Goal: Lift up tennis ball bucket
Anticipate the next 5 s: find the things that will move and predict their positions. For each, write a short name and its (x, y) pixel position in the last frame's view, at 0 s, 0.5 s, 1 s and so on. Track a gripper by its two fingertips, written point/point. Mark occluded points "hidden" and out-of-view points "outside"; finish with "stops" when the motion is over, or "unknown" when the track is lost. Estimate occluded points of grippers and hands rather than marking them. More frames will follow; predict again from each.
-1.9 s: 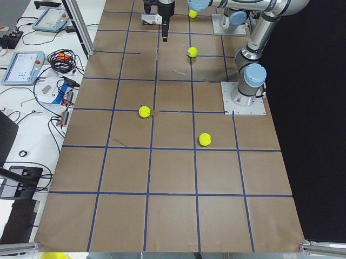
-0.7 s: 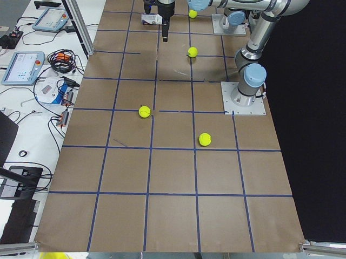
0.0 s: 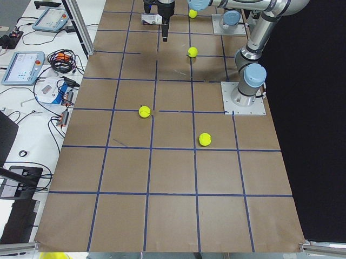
clear tennis ball can with white label: (152, 19) (152, 19) (152, 19) (152, 19) (150, 21) (146, 25) (142, 30) (139, 39) (137, 45) (136, 48) hidden
robot's left gripper: (165, 42)/(166, 31) (165, 42)/(166, 31) (165, 42)/(166, 31) (165, 42)/(166, 31) (165, 42)/(166, 31) (165, 42)/(166, 31) (165, 42)/(166, 31) (165, 42)/(165, 31) (164, 42)/(165, 30) (163, 49)/(164, 38) (156, 63)/(157, 52)
robot's right gripper: (159, 10)/(159, 4) (158, 18)/(158, 11) (157, 21)/(157, 15) (156, 23)/(157, 18) (155, 23)/(154, 20) (150, 27)/(146, 24) (146, 33)/(139, 30) (144, 41)/(136, 39) (143, 45)/(134, 43) (144, 46)/(132, 43) (140, 41)/(128, 37)

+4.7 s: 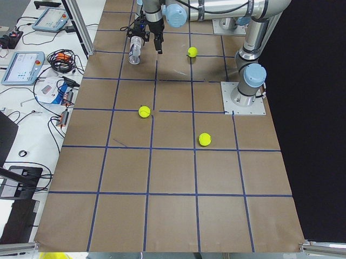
clear tennis ball can with white label: (135, 50) hidden hidden hidden hidden (135, 51) (135, 44) (135, 39) (133, 45) (131, 52) (132, 52)
robot's left gripper: (161, 54)/(162, 43) (152, 66)/(153, 55) (142, 67)/(142, 54) (137, 61)/(136, 48) (136, 59)/(134, 46) (135, 51)/(135, 46) (135, 36)/(135, 36) (136, 28)/(136, 28) (136, 32)/(136, 32) (133, 40)/(133, 39) (134, 40)/(135, 39)
robot's right gripper: (144, 46)/(131, 43) (138, 35)/(126, 30) (139, 18)/(131, 10) (149, 0)/outside outside outside outside outside outside stops

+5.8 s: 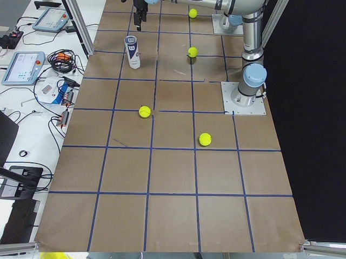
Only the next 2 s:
robot's left gripper: (140, 31)/(144, 23) (154, 31)/(157, 21) (158, 39)/(160, 28) stops

